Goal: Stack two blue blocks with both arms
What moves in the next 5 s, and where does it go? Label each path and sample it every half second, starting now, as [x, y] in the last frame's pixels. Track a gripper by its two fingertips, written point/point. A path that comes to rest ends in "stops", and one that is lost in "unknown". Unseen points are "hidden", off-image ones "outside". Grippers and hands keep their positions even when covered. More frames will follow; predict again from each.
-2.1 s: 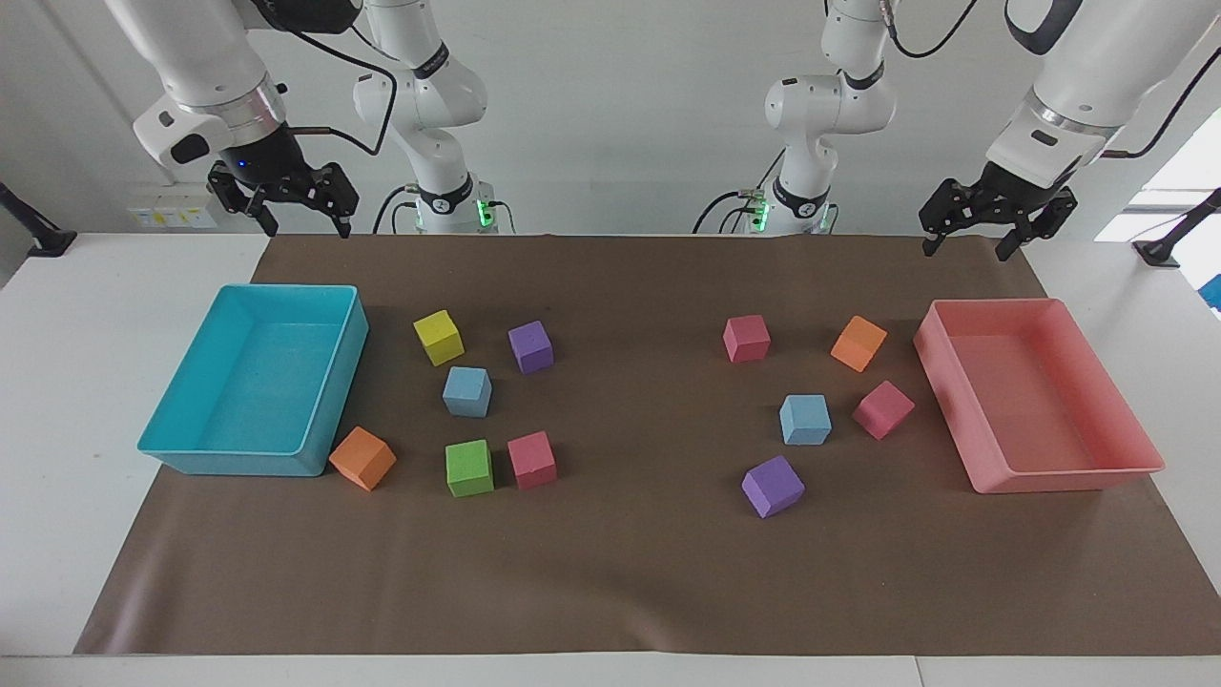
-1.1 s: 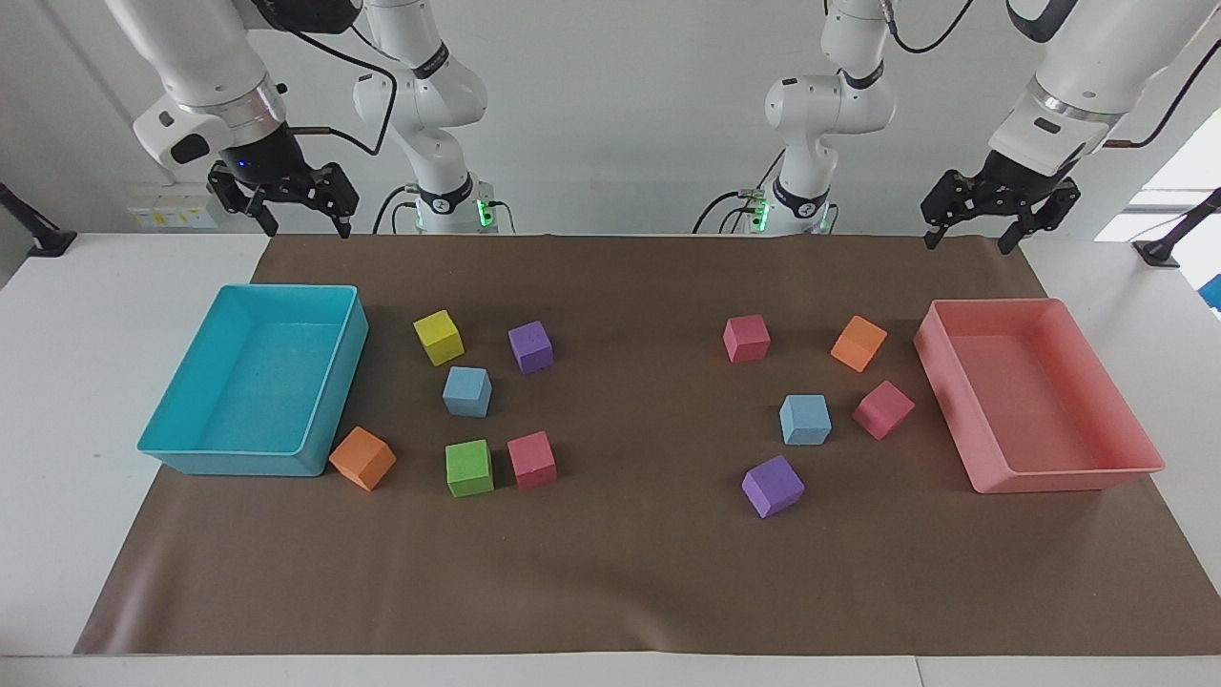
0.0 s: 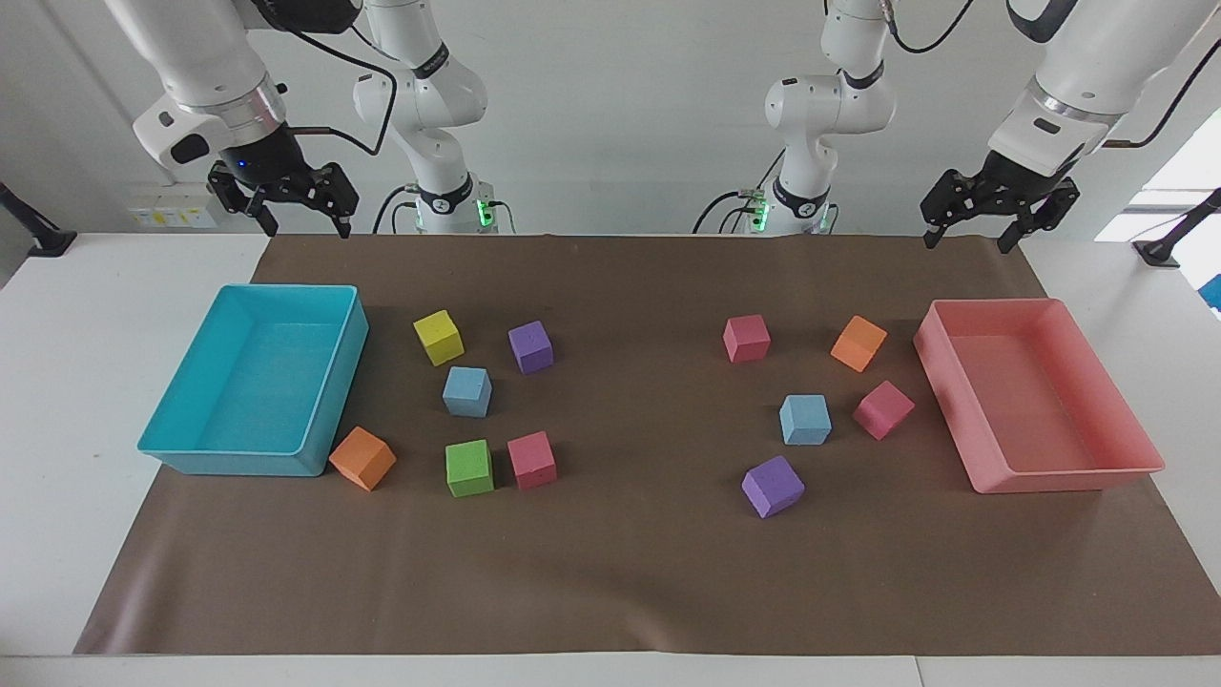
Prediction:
robot's left gripper: [934, 243]/[1003, 247] [934, 243]/[1003, 247] [934, 243]/[1002, 246] [934, 243]/[1002, 246] [934, 243]/[1002, 246] [933, 243]/[1002, 247] [931, 246]/[1001, 250] [917, 253]/[988, 259] [888, 297]/[957, 303] [872, 333]/[940, 339] [850, 365]/[915, 371]
robot's right gripper: [275, 231]/[343, 233] [275, 231]/[343, 233] [275, 231]/[343, 233] [269, 229]/[336, 232] [268, 229]/[335, 232] [270, 229]/[337, 232] [281, 250]/[348, 251] [333, 306]/[397, 304] [381, 351]/[438, 351] [409, 372]/[462, 370] [437, 375]/[488, 372]

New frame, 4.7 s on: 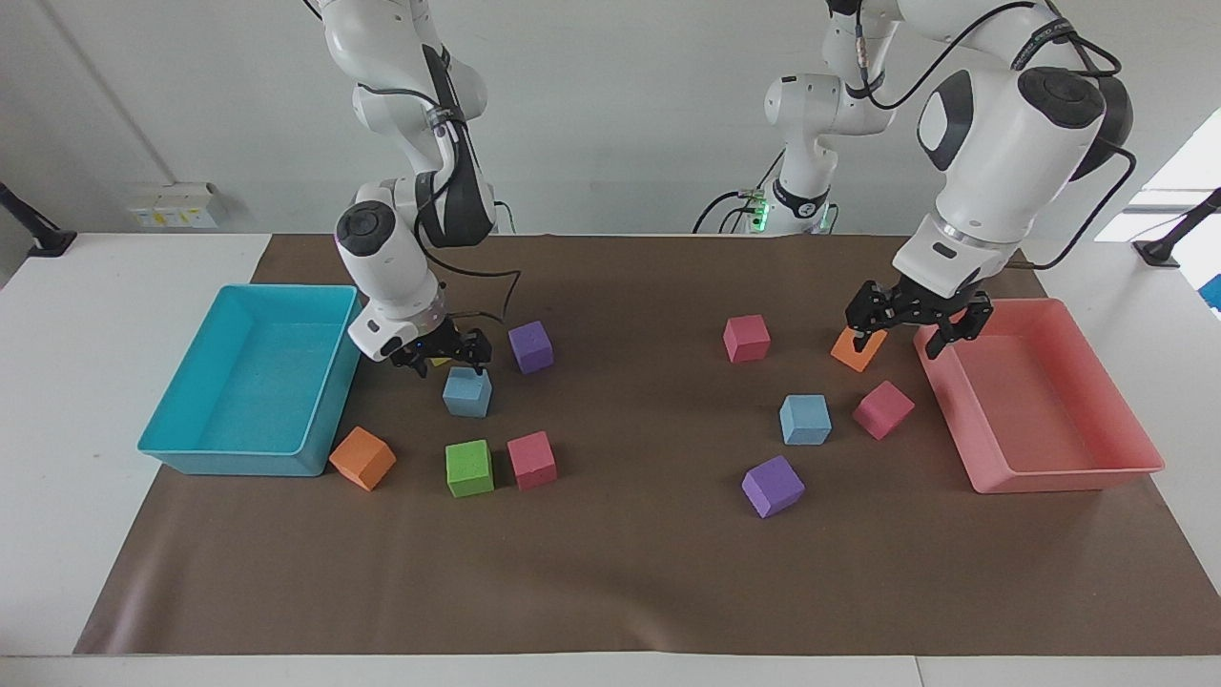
light blue block: [467, 391] [467, 391] [467, 391] [464, 391] [460, 395] [465, 363] [544, 378] [608, 388] [633, 385] [633, 380] [637, 376]
robot's left gripper: [861, 349]/[928, 355] [836, 374]/[900, 380] [811, 394]/[870, 400] [798, 401]/[855, 407] [797, 402]/[854, 409] [799, 406]/[855, 412] [791, 409]/[845, 415] [788, 410]/[841, 416] [786, 413]/[838, 419] [777, 416]/[826, 421] [777, 418]/[809, 422]
robot's right gripper: [426, 374]/[478, 372] [439, 376]/[489, 373] [440, 381]/[489, 377] [447, 384]/[486, 381] [451, 385]/[480, 383] [457, 355]/[485, 353] [528, 367]/[555, 365] [609, 383]/[634, 383] [623, 375]/[648, 375] stops

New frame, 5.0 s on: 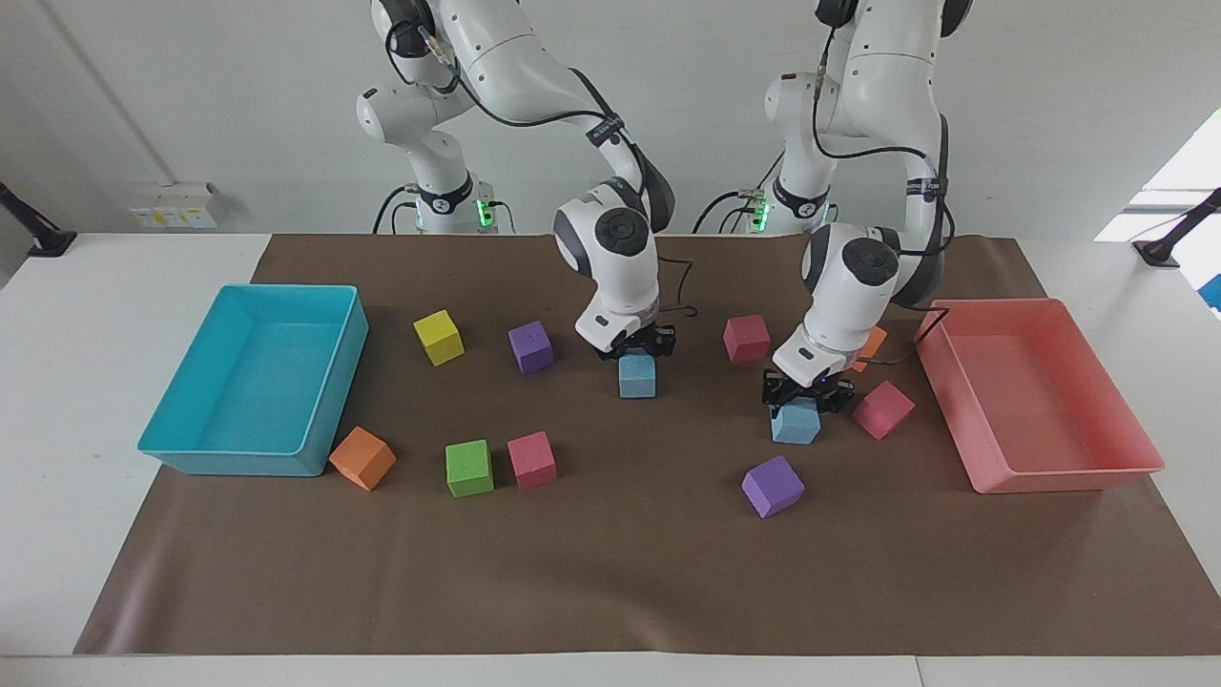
light blue block: [796, 420] [808, 420] [800, 418] [744, 402] [676, 374] [644, 356] stops
robot's left gripper: [777, 418]/[809, 422] [785, 422]/[818, 425] [792, 418]/[827, 421] [712, 400]/[747, 401] [656, 377]/[691, 378] [626, 356]/[659, 357] [619, 350]/[652, 351] [619, 353]/[652, 354] [618, 354]/[650, 355] [615, 354]/[653, 355] [606, 353]/[658, 356]
robot's right gripper: [624, 367]/[648, 365] [611, 366]/[659, 363] [588, 367]/[640, 367] [575, 371]/[624, 360] [565, 378]/[589, 367] [584, 370]/[584, 370] [588, 373]/[588, 373] stops

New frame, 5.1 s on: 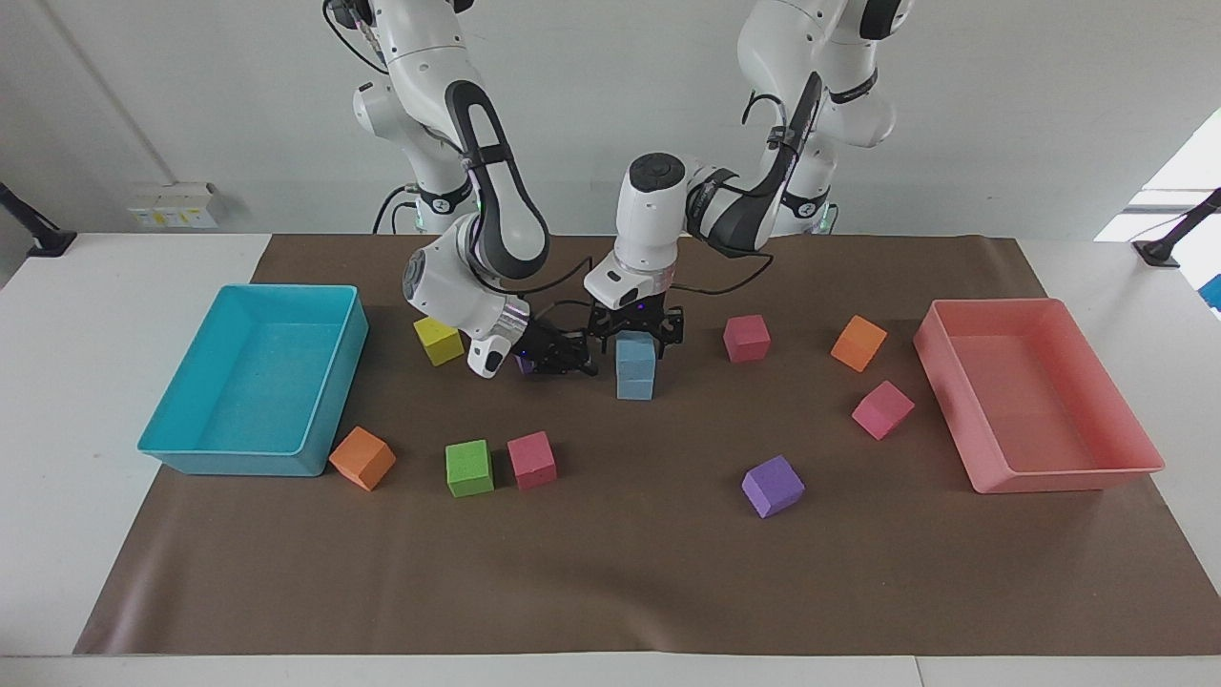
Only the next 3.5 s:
robot's left gripper: [606, 352]/[657, 357] [610, 334]/[664, 339] [696, 302]/[755, 306] [830, 307]/[894, 309] [931, 265]/[1004, 264] [936, 257]/[1008, 257] stops
robot's right gripper: [595, 372]/[595, 372] [595, 372]/[596, 372] [585, 372]/[585, 372] [548, 362]/[557, 357] [453, 354]/[504, 333] [364, 332]/[423, 317] [320, 307]/[386, 301] [285, 237]/[353, 237]

